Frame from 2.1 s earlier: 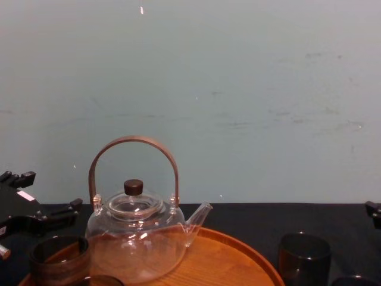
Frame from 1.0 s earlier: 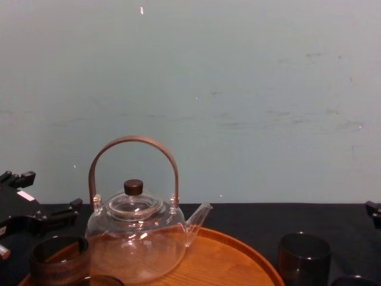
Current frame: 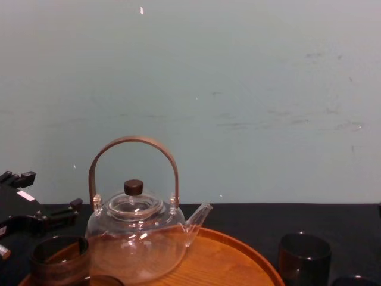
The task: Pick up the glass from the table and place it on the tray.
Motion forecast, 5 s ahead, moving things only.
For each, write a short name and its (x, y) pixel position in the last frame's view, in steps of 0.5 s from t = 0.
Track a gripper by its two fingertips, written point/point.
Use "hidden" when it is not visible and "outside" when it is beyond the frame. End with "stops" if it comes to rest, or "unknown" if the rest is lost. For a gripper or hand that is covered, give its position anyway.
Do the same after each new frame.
right gripper: (380, 188)/(380, 210) outside outside outside outside outside outside outside (372, 285)/(351, 285) (366, 285)/(349, 285) (365, 285)/(349, 285)

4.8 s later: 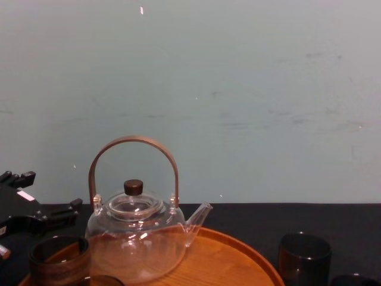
dark tinted glass: (356, 283) (357, 282) (353, 278) (328, 270) (276, 257) (234, 264) (214, 275) (206, 279) (203, 283) stops
right gripper: (365, 285)/(349, 285) (365, 284)/(350, 285) (359, 272)/(344, 285) (328, 243)/(313, 282) (277, 228)/(261, 268) (238, 238)/(222, 279) (217, 258)/(200, 285) (211, 272)/(193, 285) (208, 282)/(190, 285) (208, 285)/(190, 285) (211, 285)/(190, 285)

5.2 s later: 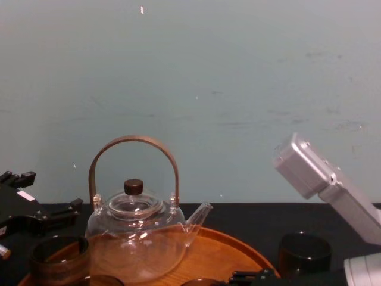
right gripper: (212, 285)/(189, 285) (229, 280)/(208, 285) (246, 273)/(226, 285) (277, 263)/(257, 285) (327, 247)/(307, 285) (365, 235)/(338, 267) (373, 239)/(343, 265) (353, 247)/(325, 271) (324, 242)/(302, 267) (307, 240)/(291, 265) (299, 240)/(284, 263)

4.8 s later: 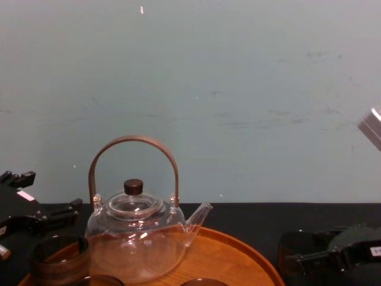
dark tinted glass: (304, 261) (304, 261) (304, 261) (309, 254) (311, 223) (277, 224) (244, 226) (231, 238) (227, 250) (226, 257) (227, 258)
right gripper: (299, 240)/(285, 263) (298, 240)/(283, 262) (298, 240)/(284, 262) (307, 230)/(292, 252) (310, 198)/(294, 219) (280, 199)/(261, 222) (251, 200)/(228, 225) (240, 212)/(217, 238) (235, 225)/(212, 251) (234, 233)/(211, 260) (236, 235)/(211, 263)

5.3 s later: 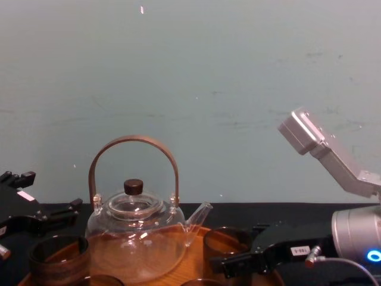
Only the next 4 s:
right gripper: (236, 236)/(211, 265) (242, 233)/(217, 263) (271, 228)/(246, 258) (315, 208)/(287, 235) (362, 178)/(326, 199) (371, 192)/(335, 213) (380, 207)/(345, 227) stops

